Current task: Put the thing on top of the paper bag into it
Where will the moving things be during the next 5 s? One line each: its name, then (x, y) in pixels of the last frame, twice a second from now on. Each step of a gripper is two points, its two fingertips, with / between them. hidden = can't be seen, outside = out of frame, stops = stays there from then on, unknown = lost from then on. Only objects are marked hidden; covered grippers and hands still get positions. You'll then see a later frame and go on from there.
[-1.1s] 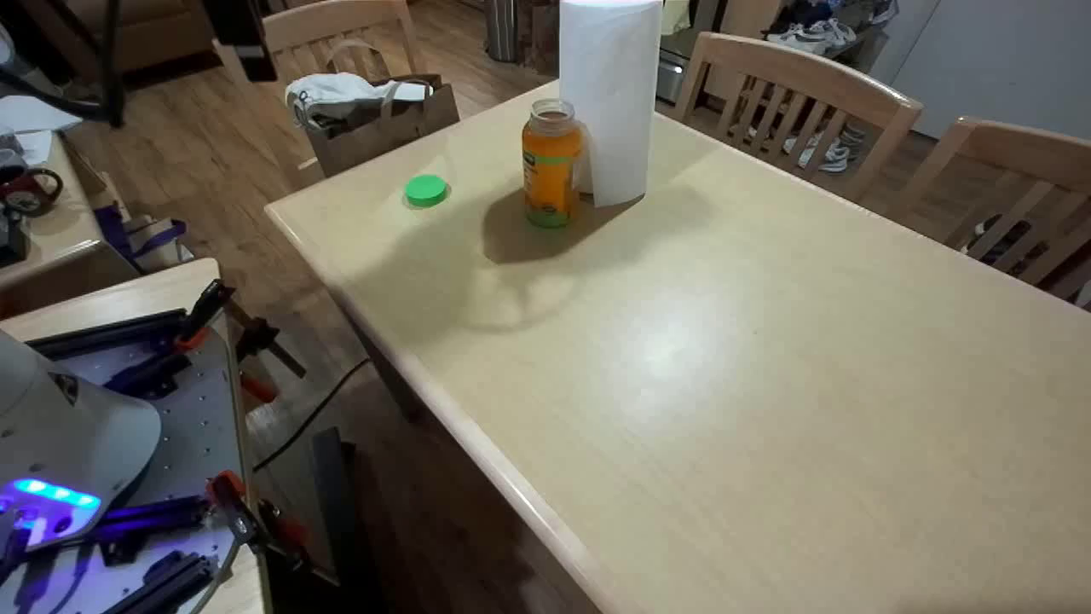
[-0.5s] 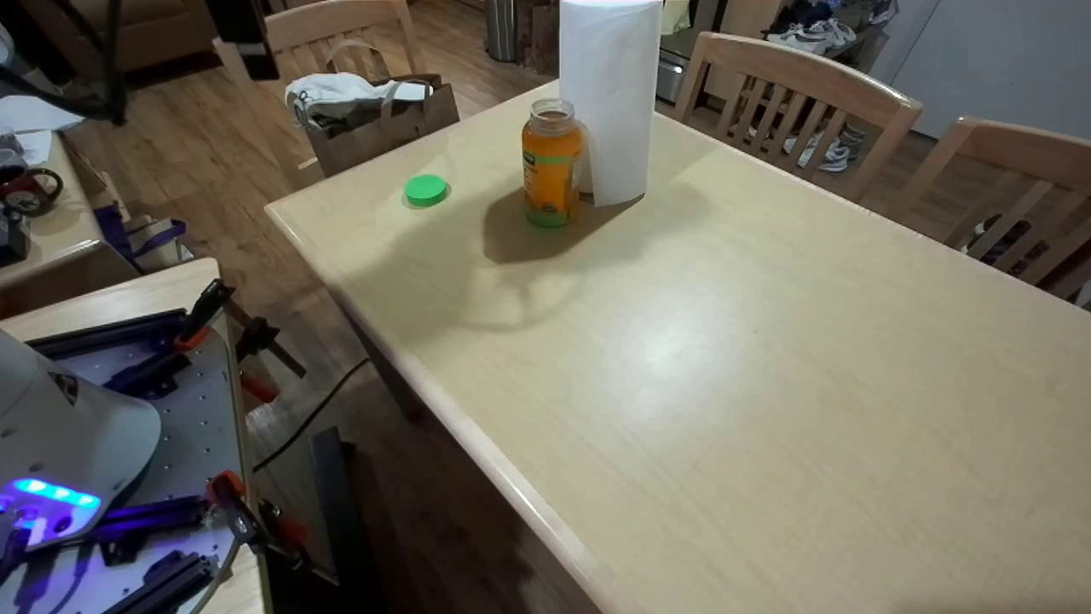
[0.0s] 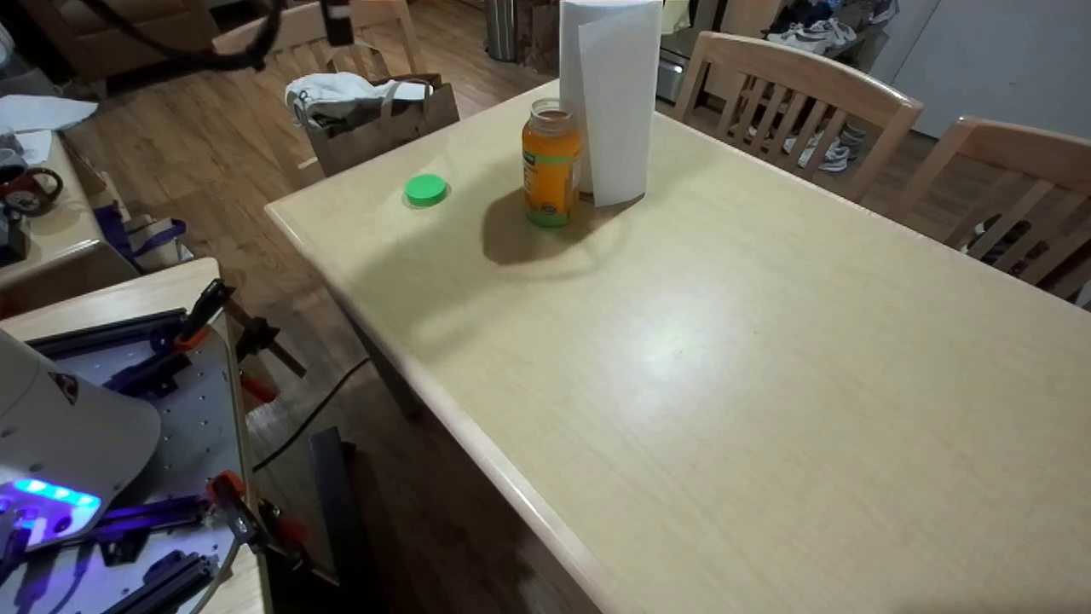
gripper: (341, 45)/(307, 4) (395, 92)/(345, 59) (396, 93)/(337, 69) (375, 79)/(310, 72) (371, 70)/(304, 70) (413, 54)/(353, 63) (404, 47)/(353, 58) (363, 45)/(317, 49) (374, 68)/(330, 72) (372, 93)/(329, 101) (342, 98)/(321, 106)

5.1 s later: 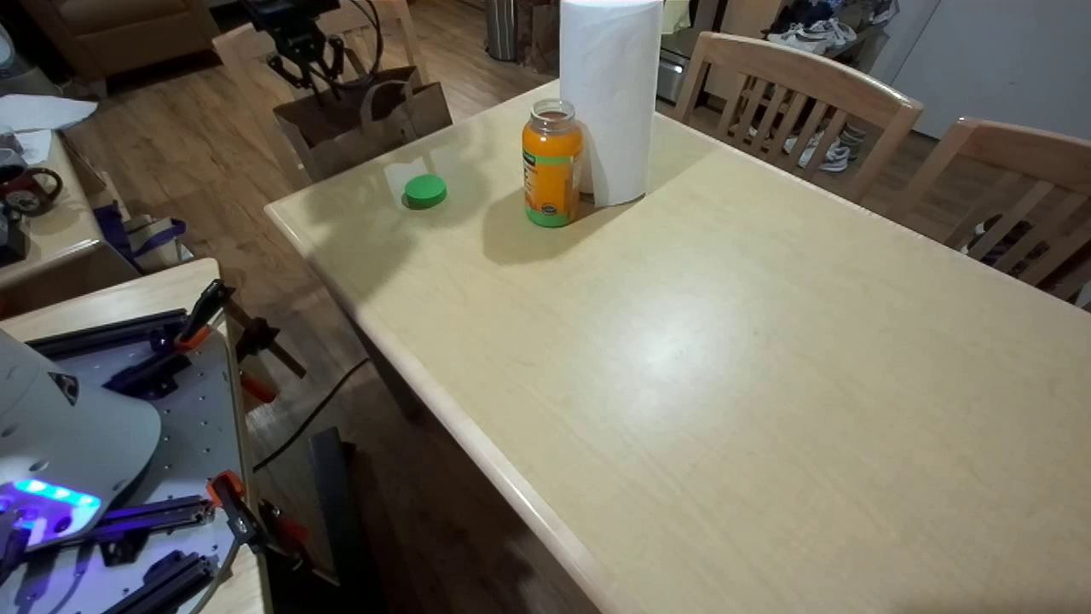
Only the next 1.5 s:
gripper: (338, 99)/(323, 104) (344, 89)/(320, 98) (362, 39)/(317, 60) outside/(360, 8)

